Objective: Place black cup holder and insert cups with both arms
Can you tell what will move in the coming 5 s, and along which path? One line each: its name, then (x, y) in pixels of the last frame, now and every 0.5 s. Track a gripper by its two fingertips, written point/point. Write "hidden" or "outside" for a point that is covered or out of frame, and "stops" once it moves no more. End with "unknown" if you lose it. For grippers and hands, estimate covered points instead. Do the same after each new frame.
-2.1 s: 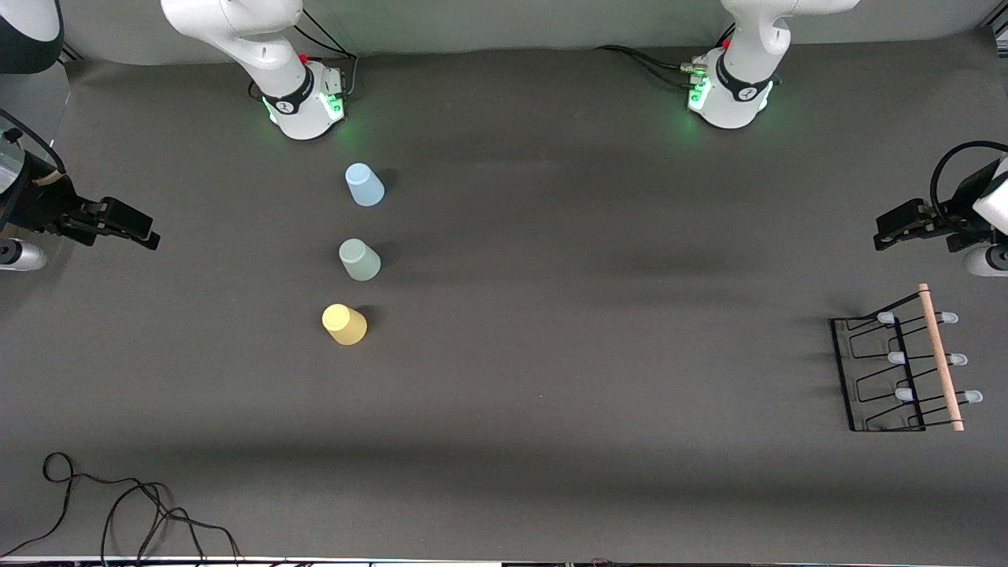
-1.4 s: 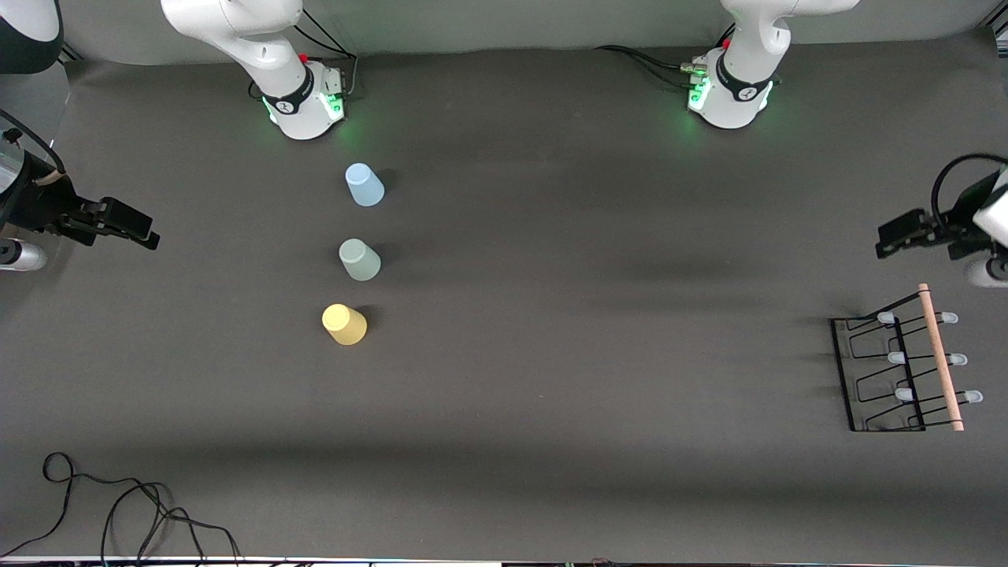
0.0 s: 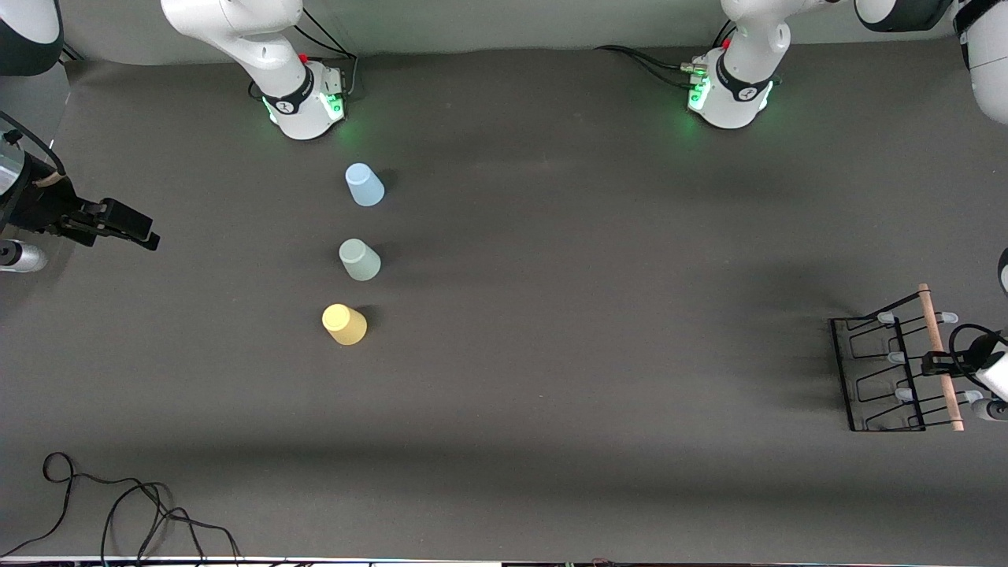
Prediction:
black wire cup holder with wooden handle: (901, 367) (896, 367) (840, 364) (722, 340) (611, 300) (515, 288) stops
robot's left gripper: (927, 369)/(953, 371) (937, 373)/(947, 374) (882, 368)/(891, 369) (732, 350)/(742, 350) (598, 292)/(607, 292) (511, 275)/(519, 275) (509, 275)/(517, 275) (504, 273)/(515, 272) (487, 280)/(535, 279) (600, 291)/(659, 291) (733, 291)/(796, 297)
robot's right gripper: (97, 241)/(154, 245) (97, 241)/(155, 245) (97, 241)/(155, 245) (97, 241)/(155, 245) (92, 241)/(150, 245) (92, 241)/(150, 245) (92, 240)/(149, 245) (92, 240)/(149, 245) (92, 240)/(150, 245) (100, 233)/(157, 238) (159, 242)/(214, 242)

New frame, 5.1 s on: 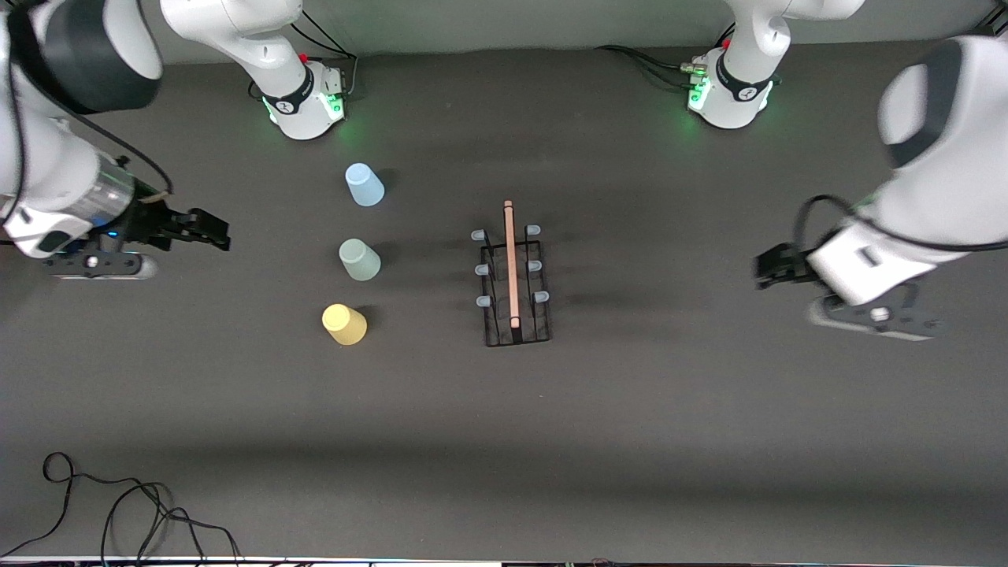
pale green cup: (359, 260) (359, 260) (359, 260) (359, 260) (359, 260) (359, 260) (357, 262) (360, 257) (401, 243) (449, 228) (476, 228)
robot's left gripper: (764, 283)/(828, 293) (846, 270)/(913, 282) (886, 268)/(957, 272) (892, 223)/(965, 223) (893, 234)/(964, 234) (887, 245)/(956, 245) (881, 246)/(951, 247) stops
robot's right gripper: (172, 245)/(227, 245) (258, 242)/(305, 245) (295, 245)/(337, 250) (308, 256)/(348, 262) (331, 260)/(369, 265) (333, 259)/(370, 264) (340, 261)/(366, 265) (343, 257)/(370, 262) (383, 235)/(410, 243) (437, 220)/(465, 231) (459, 224)/(486, 235)

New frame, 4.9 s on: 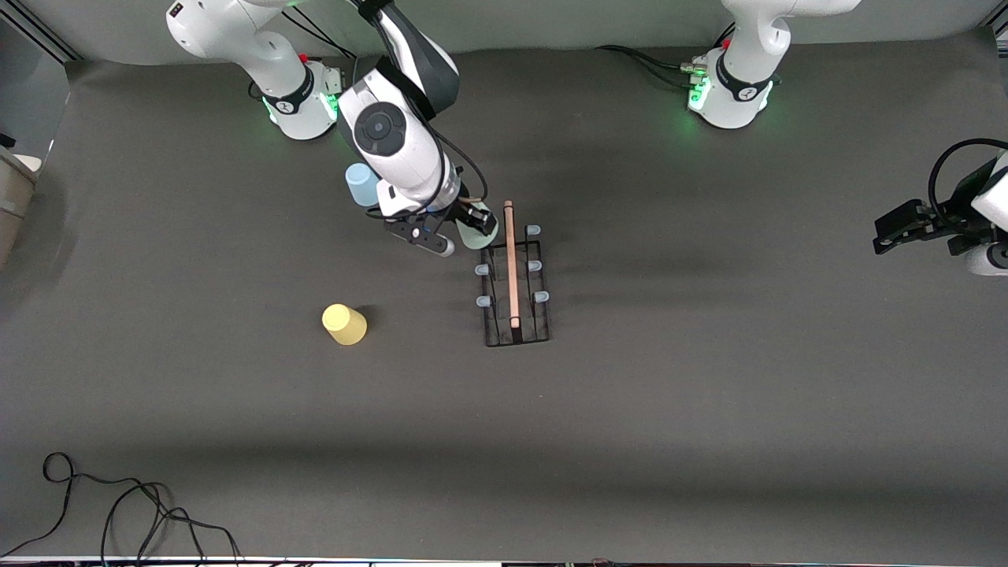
robot's right gripper: (458, 221)/(485, 232) (460, 228)/(486, 239) (455, 226)/(492, 243) (431, 236)/(472, 253) (351, 276)/(396, 287) (306, 308)/(350, 315) (298, 322)/(339, 328) (310, 323)/(349, 329) (318, 324)/(356, 331) (330, 322)/(361, 328) (337, 322)/(365, 327)

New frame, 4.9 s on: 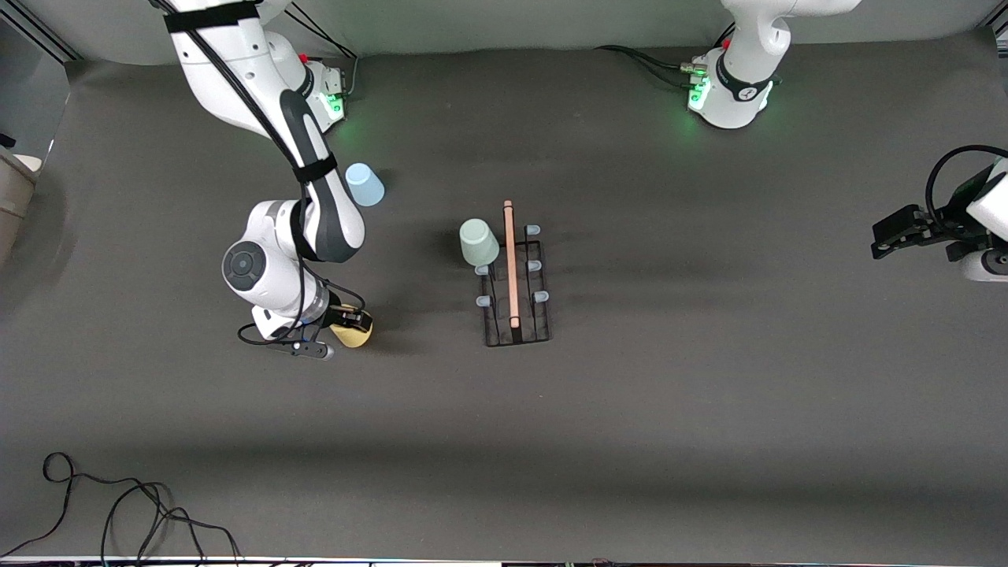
yellow cup: (351, 326) (370, 321) (437, 315) (472, 314) (482, 308) (482, 306) (471, 299) (477, 290) (490, 285) (494, 297) (492, 298)
robot's left gripper: (878, 252)/(947, 254) (880, 253)/(950, 255) (881, 255)/(951, 256) (888, 254)/(959, 256) (892, 254)/(964, 256) stops
robot's right gripper: (336, 323)/(363, 328) (357, 317)/(385, 325) (426, 308)/(455, 320) (459, 308)/(487, 321) (469, 304)/(497, 317) (472, 303)/(501, 315) (452, 295)/(482, 310) (462, 285)/(491, 302) (472, 278)/(500, 295) (468, 276)/(502, 298) (463, 278)/(500, 303)

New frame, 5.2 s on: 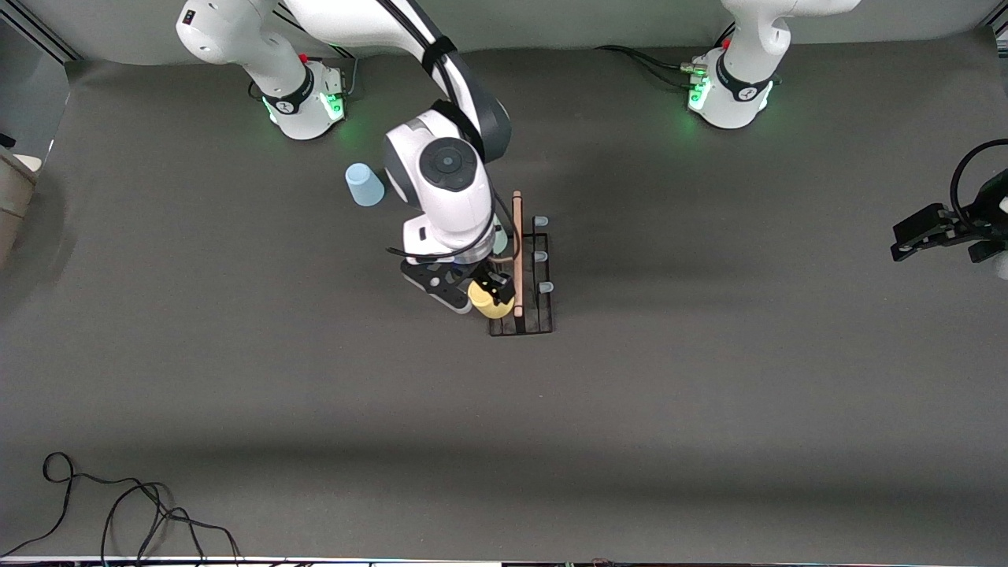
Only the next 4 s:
robot's right gripper: (457, 277)/(495, 301) (375, 262)/(422, 284) (238, 236)/(289, 249) (151, 236)/(203, 244) (137, 238)/(192, 246) (104, 240)/(157, 246) (100, 229)/(155, 232) (102, 231)/(156, 235) (84, 232)/(139, 236)

